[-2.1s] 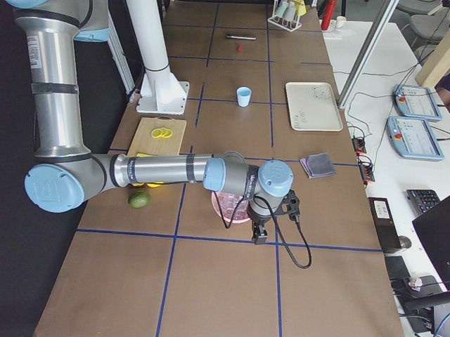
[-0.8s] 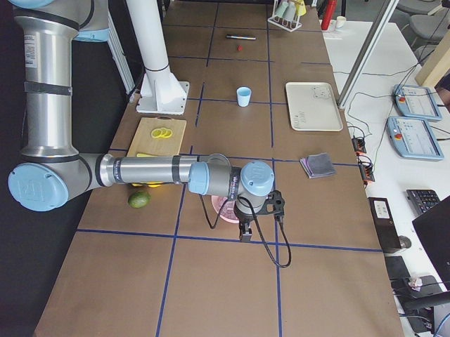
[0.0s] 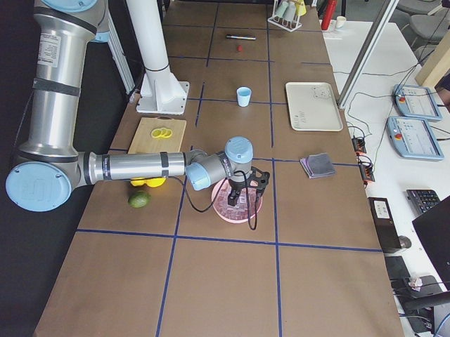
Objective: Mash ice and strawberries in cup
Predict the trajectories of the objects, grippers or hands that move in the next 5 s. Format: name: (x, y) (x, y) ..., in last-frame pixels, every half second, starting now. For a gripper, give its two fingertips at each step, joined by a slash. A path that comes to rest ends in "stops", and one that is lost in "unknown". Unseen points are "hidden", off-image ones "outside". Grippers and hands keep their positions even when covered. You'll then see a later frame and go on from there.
clear ice cube: (226, 201) (226, 201) (226, 201) (226, 201) (230, 185) (235, 169) (238, 141) (240, 99) (239, 90) hidden hidden
robot's right gripper: (242, 185)/(234, 202) (237, 183)/(229, 199) (235, 183)/(228, 199) (235, 187)/(228, 201) (233, 192)/(230, 198) (235, 172)/(233, 177) (247, 130)/(246, 134) (244, 93)/(243, 96) (243, 85)/(241, 88) (243, 85)/(241, 90) (246, 83)/(242, 92)

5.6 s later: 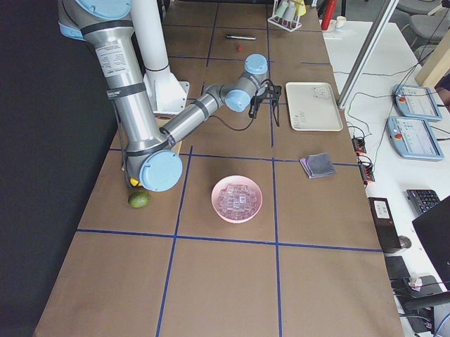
clear ice cube: (243, 212) (243, 212) (243, 212) (243, 212) (243, 212) (242, 204) (241, 194) (239, 183) (241, 140) (242, 103) (238, 92)
robot's right gripper: (256, 109)/(254, 120) (240, 162)/(242, 174) (232, 185)/(238, 201) (233, 192)/(240, 208) (233, 197)/(240, 212) (234, 197)/(239, 211) (236, 200)/(238, 205) (234, 188)/(236, 192) (243, 139)/(244, 143) (241, 95)/(240, 99) (239, 87)/(238, 90)

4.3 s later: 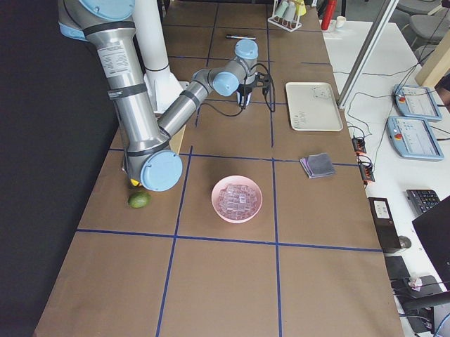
clear ice cube: (243, 107) (239, 96) (237, 88) hidden hidden hidden hidden hidden hidden hidden hidden
robot's right gripper: (244, 106)/(243, 110) (239, 88)/(238, 91) (241, 88)/(239, 91) (243, 88)/(241, 92) (244, 87)/(241, 94) (246, 84)/(242, 97) (249, 90)/(246, 104) (250, 119)/(249, 135) (246, 161)/(247, 178) (243, 180)/(243, 198) (243, 188)/(243, 204)

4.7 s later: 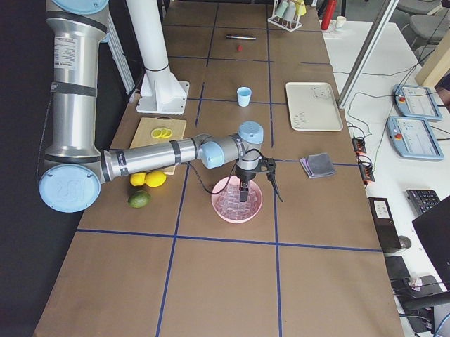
clear ice cube: (245, 205) (245, 205) (245, 205) (246, 192) (250, 167) (253, 141) (252, 118) (243, 98) (240, 88) (240, 88) hidden
robot's right gripper: (243, 183)/(242, 201) (245, 192)/(244, 208) (245, 190)/(244, 206) (243, 191)/(242, 204) (242, 191)/(242, 196) (250, 153)/(250, 158) (255, 105)/(254, 108) (247, 90)/(245, 93) (245, 87)/(243, 90) (246, 87)/(244, 91) (247, 84)/(243, 92)

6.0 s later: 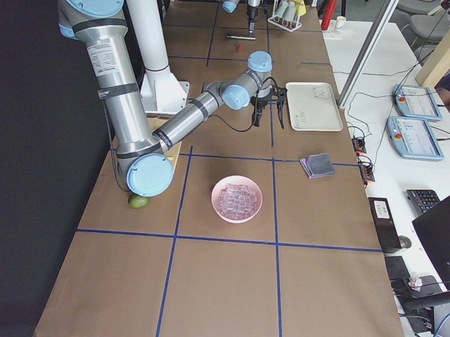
red strawberry: (239, 48) (239, 48) (239, 48) (239, 48) (240, 47) (245, 54) (247, 58) hidden hidden hidden hidden
robot's left gripper: (247, 31)/(248, 36) (239, 43)/(239, 49) (237, 45)/(238, 52) (237, 45)/(237, 52) (237, 49)/(238, 52) (243, 52)/(243, 54) (242, 67)/(243, 69) (241, 79)/(242, 81) (241, 85)/(243, 87) stops
robot's right gripper: (262, 109)/(257, 125) (262, 120)/(258, 137) stops

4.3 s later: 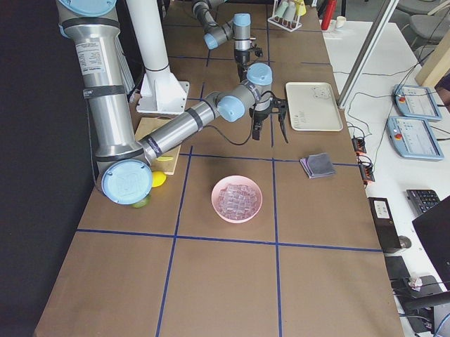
robot's left gripper: (241, 85)/(243, 87) (242, 85)/(244, 87) (246, 76)/(249, 79) (252, 53)/(254, 56) (250, 34)/(249, 38) (247, 32)/(246, 37) (245, 32)/(245, 38) (245, 34)/(245, 39) (245, 36)/(244, 41) stops
robot's right gripper: (261, 122)/(257, 139) (260, 122)/(256, 139) (260, 125)/(257, 143) (264, 140)/(263, 159) (265, 146)/(264, 166) stops

